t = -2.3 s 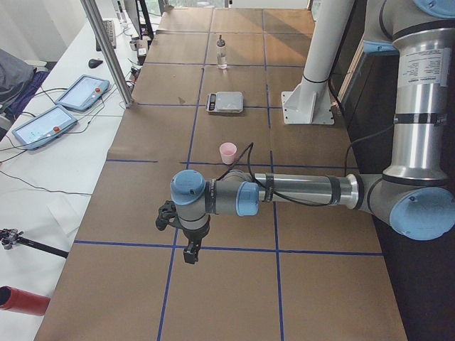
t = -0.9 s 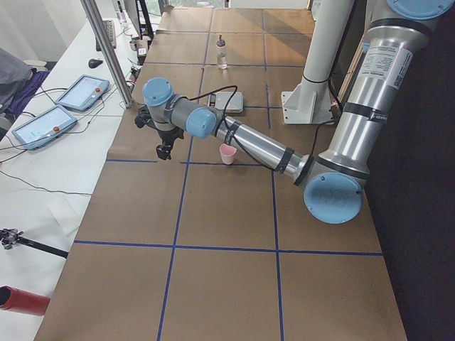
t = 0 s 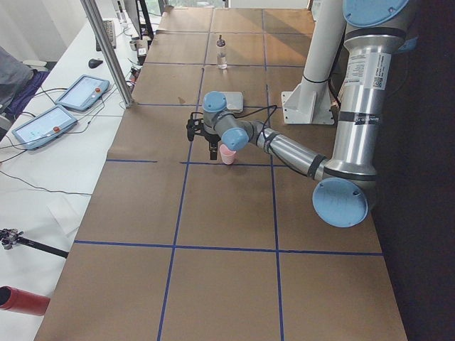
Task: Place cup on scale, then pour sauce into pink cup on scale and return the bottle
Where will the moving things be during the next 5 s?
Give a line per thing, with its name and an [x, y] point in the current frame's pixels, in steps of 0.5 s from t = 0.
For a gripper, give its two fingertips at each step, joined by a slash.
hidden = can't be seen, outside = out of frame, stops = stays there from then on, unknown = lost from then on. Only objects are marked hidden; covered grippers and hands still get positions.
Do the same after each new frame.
pink cup: [227, 153] [227, 153] [227, 153] [223, 143] [218, 129] [217, 116] [222, 105] [227, 94] [230, 92] stops
robot's left gripper: [212, 158]/[212, 141] [226, 164]/[225, 147] [230, 166]/[228, 151] [229, 157]/[229, 155] [222, 137]/[221, 137] [217, 102]/[217, 102] [227, 92]/[227, 91] [231, 94]/[231, 94] [234, 95]/[233, 94] [234, 91]/[229, 80] [224, 86]/[218, 73]

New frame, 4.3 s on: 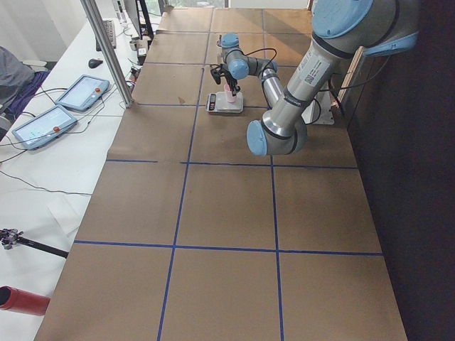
robot's left gripper: [235, 95]/[232, 89] [230, 87]/[224, 74] [214, 90]/[210, 75] [195, 107]/[195, 91] [184, 132]/[188, 117] [183, 136]/[188, 121] [183, 136]/[188, 121] [183, 136]/[188, 121] stops
robot's right gripper: outside outside [225, 8]/[227, 3] [229, 27]/[232, 21] [232, 41]/[235, 34] [228, 51]/[230, 43] [224, 56]/[227, 47] [223, 60]/[225, 51] [220, 59]/[222, 50] [218, 60]/[220, 50] [214, 57]/[215, 50]

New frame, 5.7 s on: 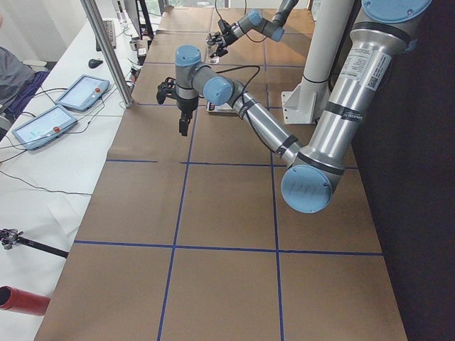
clear glass sauce bottle: [213, 48] [215, 52] [218, 54] [221, 56] [222, 55] [222, 54] [222, 57] [222, 61] [222, 62] [224, 60] [222, 56]
robot's left gripper: [185, 135]/[190, 119] [169, 157]/[179, 141] [156, 180]/[170, 163] [154, 187]/[168, 170] [155, 191]/[168, 173] [155, 191]/[168, 174] [154, 191]/[167, 173] [153, 189]/[166, 171] stops
robot's right gripper: [211, 56]/[208, 48] [214, 62]/[209, 52] [216, 62]/[213, 50] [218, 59]/[215, 50] [217, 56]/[215, 49] [217, 54]/[215, 48] [217, 58]/[215, 50] [218, 65]/[215, 55] [219, 68]/[217, 57] [223, 66]/[219, 55] [222, 61]/[220, 53]

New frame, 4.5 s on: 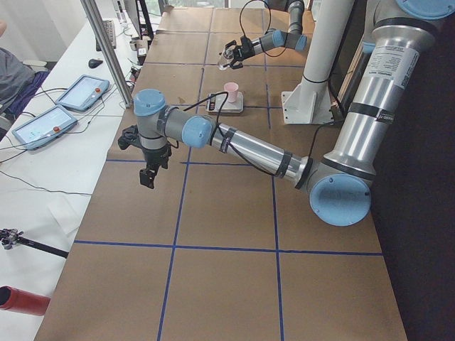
clear glass sauce bottle: [225, 60] [222, 56] [220, 52] stops
robot's right gripper: [223, 66]/[220, 55] [222, 61]/[220, 52] [217, 54]/[216, 48] [214, 56]/[215, 50] [214, 55]/[215, 49] [214, 55]/[216, 49] [215, 56]/[216, 50] [215, 56]/[216, 50] [220, 60]/[221, 52] [232, 60]/[233, 52] [240, 49]/[242, 40]

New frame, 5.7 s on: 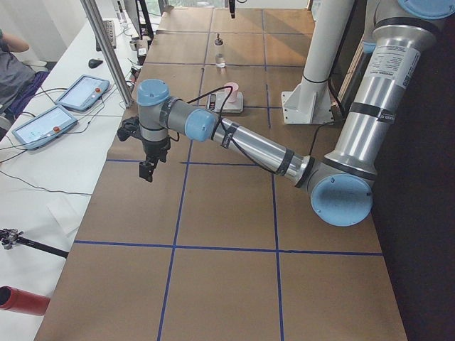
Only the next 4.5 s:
robot's left gripper: [150, 180]/[163, 163] [152, 201]/[168, 183] [170, 237]/[184, 215] [165, 247]/[181, 225] [170, 257]/[185, 235] [181, 259]/[194, 235] [186, 253]/[192, 228] [184, 250]/[189, 225] stops
robot's right gripper: [234, 19]/[235, 11] [224, 4]/outside [224, 5]/outside [223, 11]/[221, 7] [223, 11]/[221, 6] [222, 9]/[222, 4] stops

